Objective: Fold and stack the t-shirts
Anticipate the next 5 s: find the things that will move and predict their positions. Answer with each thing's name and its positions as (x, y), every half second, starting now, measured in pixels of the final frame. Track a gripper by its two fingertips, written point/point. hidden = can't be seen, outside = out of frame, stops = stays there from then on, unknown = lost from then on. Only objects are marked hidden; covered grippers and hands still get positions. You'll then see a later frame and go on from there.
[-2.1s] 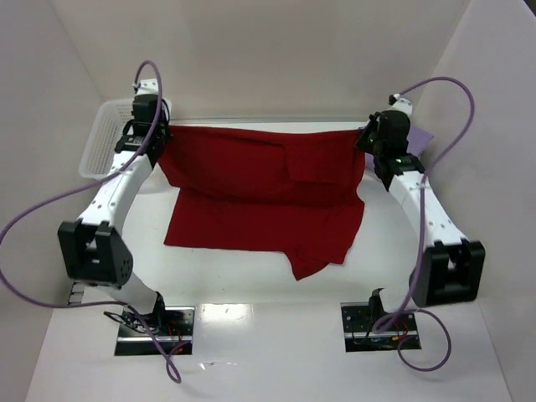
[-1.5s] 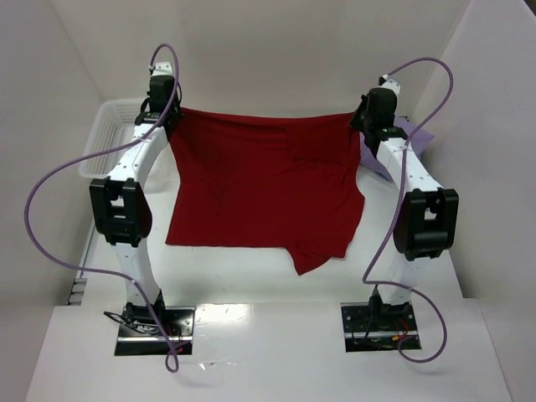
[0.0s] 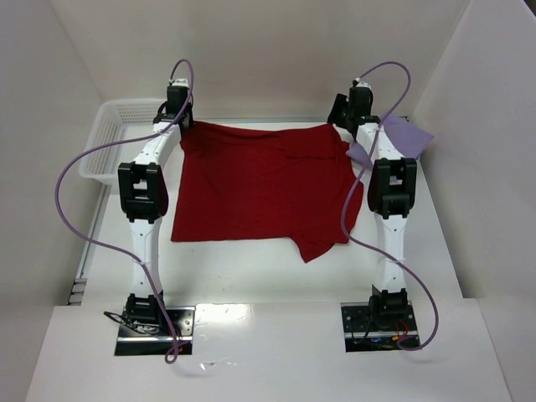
red t-shirt: (268, 186) (268, 186) (268, 186) (268, 186) (268, 186) (268, 185) (271, 199) stops
robot's left gripper: (184, 122)/(184, 122) (184, 122)/(184, 122) (185, 125)/(185, 125) (185, 126)/(185, 126) (184, 126)/(184, 126) (179, 120)/(179, 120) (177, 147)/(177, 147) (177, 161)/(177, 161) (183, 179)/(183, 179) (171, 185)/(188, 184) (182, 163)/(198, 162)
robot's right gripper: (329, 119)/(342, 123) (324, 128)/(334, 132) (322, 135)/(332, 138) (325, 135)/(330, 136) (328, 135)/(328, 135) (334, 120)/(334, 120) (339, 143)/(339, 143) (337, 167)/(337, 167) (338, 172)/(338, 172) stops

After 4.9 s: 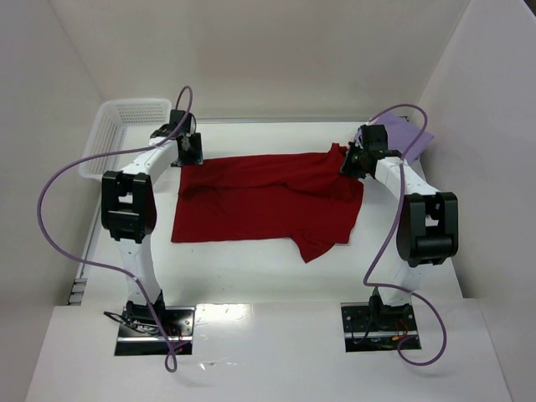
robot's left gripper: (183, 166)/(198, 164) (177, 174)/(190, 172) (184, 177)/(189, 176) (183, 172)/(183, 172) (174, 158)/(177, 157) (178, 156)/(193, 153) (224, 163)/(238, 163) (224, 172)/(238, 172) (223, 172)/(237, 173) (242, 175)/(258, 177) (263, 167)/(278, 169)
robot's right gripper: (340, 173)/(340, 173) (339, 175)/(339, 175) (339, 176)/(339, 176) (339, 176)/(339, 176) (339, 176)/(339, 176) (333, 174)/(333, 174) (330, 172)/(330, 172) (339, 189)/(339, 189) (331, 188)/(349, 194) (319, 187)/(335, 194) (309, 192)/(322, 196)

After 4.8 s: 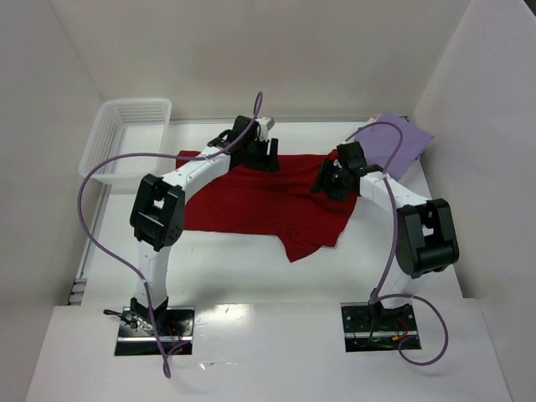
robot's right gripper: (311, 191)/(325, 196) (299, 202)/(312, 206) (295, 192)/(307, 196) (295, 184)/(307, 188) (302, 182)/(302, 182) (302, 167)/(305, 168) (303, 187)/(312, 189) (304, 202)/(310, 203) (314, 200)/(314, 200) (326, 192)/(326, 192) (343, 196)/(347, 197)

